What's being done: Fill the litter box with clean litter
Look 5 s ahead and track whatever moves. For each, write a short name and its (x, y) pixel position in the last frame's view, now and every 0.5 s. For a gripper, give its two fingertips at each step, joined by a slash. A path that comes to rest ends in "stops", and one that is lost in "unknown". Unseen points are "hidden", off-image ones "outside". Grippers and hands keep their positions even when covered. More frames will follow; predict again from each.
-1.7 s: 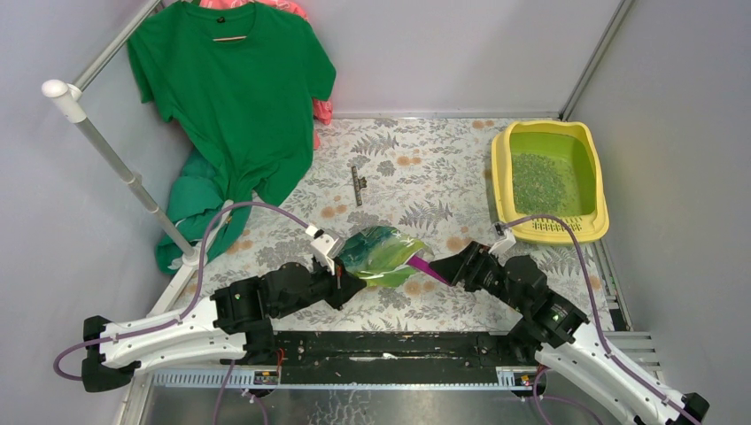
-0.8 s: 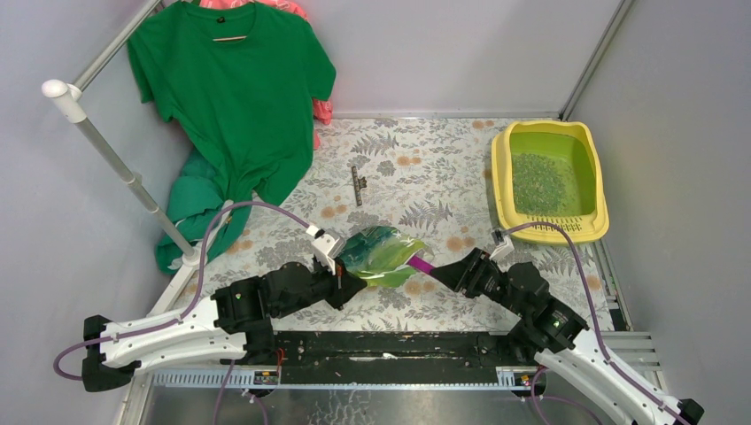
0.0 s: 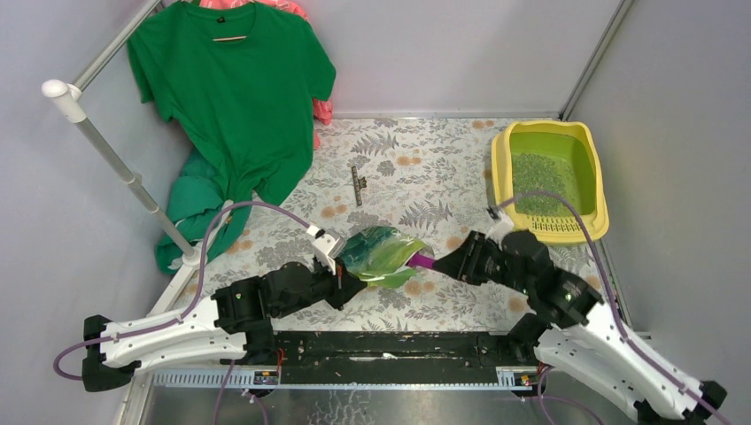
green litter bag: (379, 257) (374, 255) (370, 252) (365, 250) (362, 255) (353, 257) (344, 268) (337, 272) (343, 272) (350, 275) (350, 276)
purple plastic scoop: (411, 259) (401, 259) (390, 259) (380, 259) (380, 265) (390, 273) (390, 270) (391, 267) (394, 264) (388, 259) (385, 255)
robot's left gripper: (368, 285)/(368, 285) (367, 283)/(367, 283) (361, 274)/(361, 274) (357, 274)/(357, 274) (352, 278)/(352, 278) (340, 270)/(340, 270) (326, 272)/(326, 272) (318, 271)/(318, 271) (334, 271)/(334, 271) (350, 276)/(350, 276) (346, 277)/(346, 277)
robot's right gripper: (434, 264)/(440, 266) (423, 251)/(431, 251) (405, 260)/(412, 259) (386, 272)/(392, 271) (385, 277)/(390, 277) (399, 285)/(402, 285) (402, 284)/(405, 283) (408, 275)/(410, 275) (405, 268)/(409, 268) (396, 256)/(400, 255) (401, 259)/(409, 257)

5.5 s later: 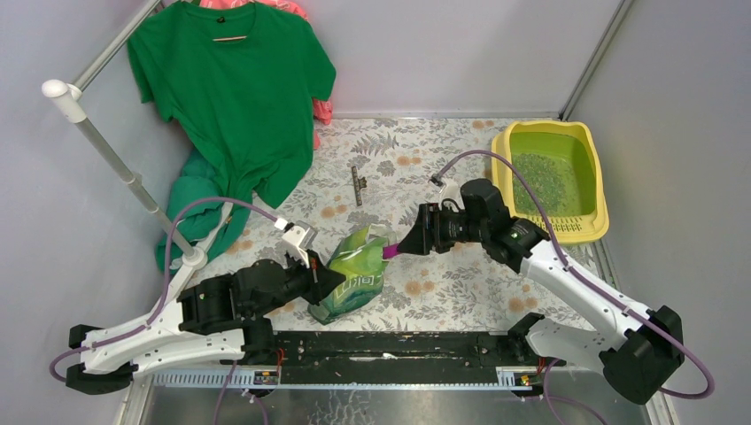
purple plastic scoop: (385, 254) (385, 254) (385, 254) (385, 254) (385, 252) (384, 249) hidden hidden hidden hidden (401, 265)
robot's right gripper: (398, 248)/(410, 246) (397, 249)/(408, 247) (394, 247)/(403, 246) (393, 250)/(399, 249) (397, 239)/(403, 238) (402, 236)/(409, 232) (379, 257)/(386, 253) (374, 262)/(379, 261) (384, 269)/(387, 270) (409, 280)/(410, 281) (421, 282)/(420, 284)

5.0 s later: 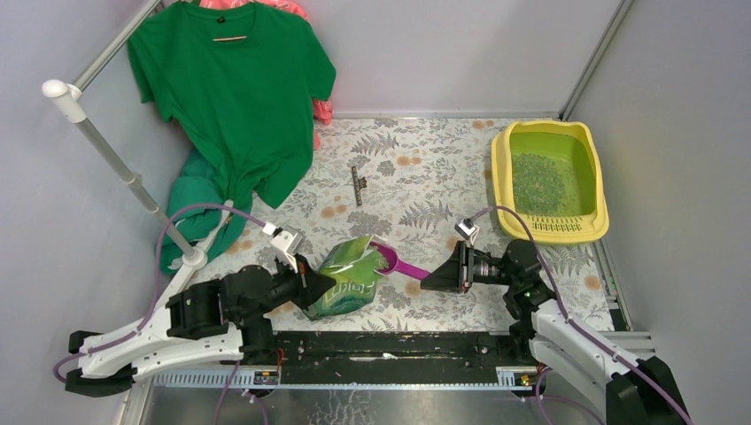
purple plastic scoop: (401, 265) (404, 267) (403, 267) (402, 267) (404, 264) (404, 254) (406, 255) (409, 240) (423, 213) (470, 181) (526, 160)
robot's left gripper: (336, 280)/(336, 280) (331, 279)/(331, 279) (328, 276)/(328, 276) (334, 274)/(334, 274) (330, 270)/(330, 270) (329, 263)/(329, 263) (321, 261)/(321, 261) (320, 262)/(320, 262) (319, 262)/(319, 262) (322, 263)/(322, 263) (334, 266)/(334, 266)
robot's right gripper: (421, 283)/(421, 284) (425, 288)/(424, 290) (427, 292)/(427, 293) (420, 281)/(419, 284) (427, 287)/(427, 289) (424, 272)/(424, 275) (430, 279)/(430, 281) (434, 266)/(434, 268) (442, 244)/(442, 246) (466, 200)/(468, 203) (512, 187)/(516, 193)

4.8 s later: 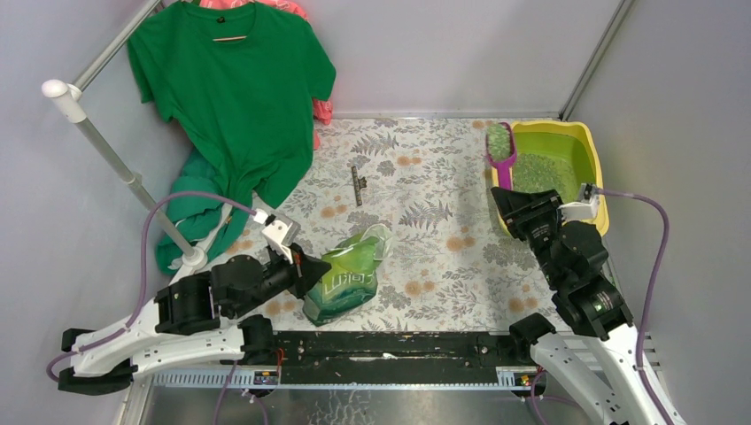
green litter bag: (345, 277) (349, 277) (350, 277) (352, 278) (352, 277) (351, 276) (331, 270) (311, 263) (301, 261) (295, 260) (293, 259)
purple plastic scoop: (502, 160) (572, 162) (609, 171) hidden hidden (539, 168) (457, 174) (373, 179) (347, 192) (340, 206) (346, 204)
robot's left gripper: (332, 265)/(332, 265) (335, 267)/(335, 267) (339, 269)/(339, 269) (344, 270)/(344, 270) (351, 266)/(351, 266) (337, 264)/(337, 264) (316, 257)/(316, 257) (280, 241)/(280, 241) (265, 239)/(265, 239) (259, 241)/(259, 241) (258, 241)/(258, 241)
robot's right gripper: (494, 188)/(498, 193) (546, 185)/(551, 192) (574, 182)/(580, 190) (546, 184)/(554, 190) (538, 185)/(548, 188) (524, 188)/(532, 191) (440, 195)/(445, 197) (378, 196)/(383, 197) (347, 218)/(360, 219) (365, 214)/(381, 211) (337, 225)/(352, 218)

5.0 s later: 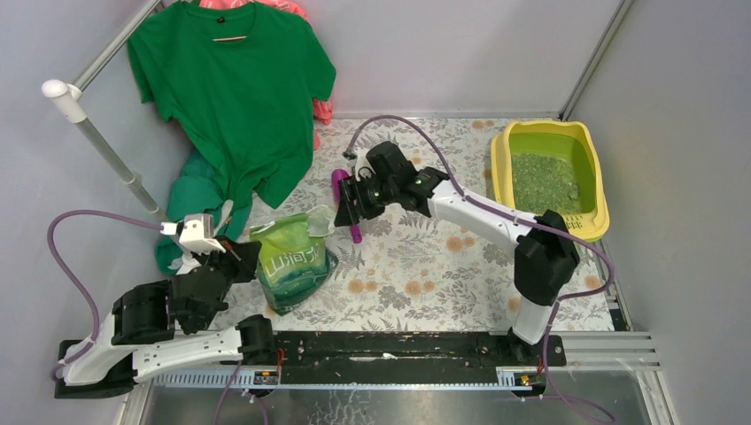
green litter bag: (293, 259) (290, 259) (290, 260) (294, 261) (329, 247) (375, 265) (379, 265) (379, 265) (379, 265) (375, 261) (367, 258)
robot's left gripper: (258, 241)/(258, 241) (256, 242)/(256, 242) (256, 243)/(256, 243) (261, 244)/(261, 244) (280, 241)/(280, 241) (289, 231)/(289, 231) (317, 242)/(332, 246) (324, 241)/(353, 256) (346, 229)/(375, 250) (350, 240)/(350, 240) (339, 236)/(339, 236)
robot's right gripper: (336, 224)/(351, 217) (324, 222)/(339, 214) (316, 208)/(322, 204) (329, 215)/(329, 215) (367, 208)/(367, 208) (411, 249)/(420, 245) (428, 252)/(448, 242) (425, 265)/(451, 242) (424, 265)/(450, 239) (427, 256)/(457, 234) (415, 247)/(429, 239)

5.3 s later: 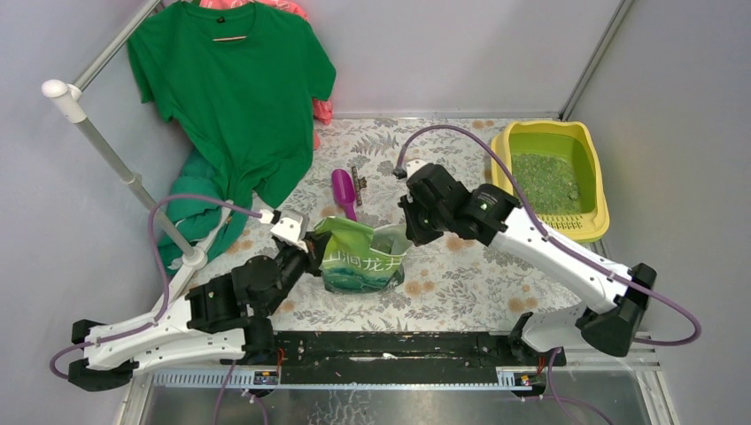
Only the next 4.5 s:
green litter bag: (361, 256) (359, 254) (357, 252) (363, 240) (360, 246) (355, 255) (348, 254) (339, 252) stops
robot's left gripper: (330, 231)/(330, 231) (329, 217)/(329, 217) (343, 208)/(343, 208) (338, 202)/(338, 202) (323, 229)/(323, 229) (317, 223)/(317, 223) (317, 223)/(317, 223) (296, 221)/(296, 221) stops
robot's right gripper: (410, 235)/(410, 235) (410, 251)/(410, 251) (400, 253)/(400, 253) (374, 214)/(374, 214) (409, 245)/(409, 245) (398, 217)/(398, 217) (409, 253)/(409, 253) (405, 256)/(417, 241) (376, 251)/(380, 227) (350, 252)/(348, 227)

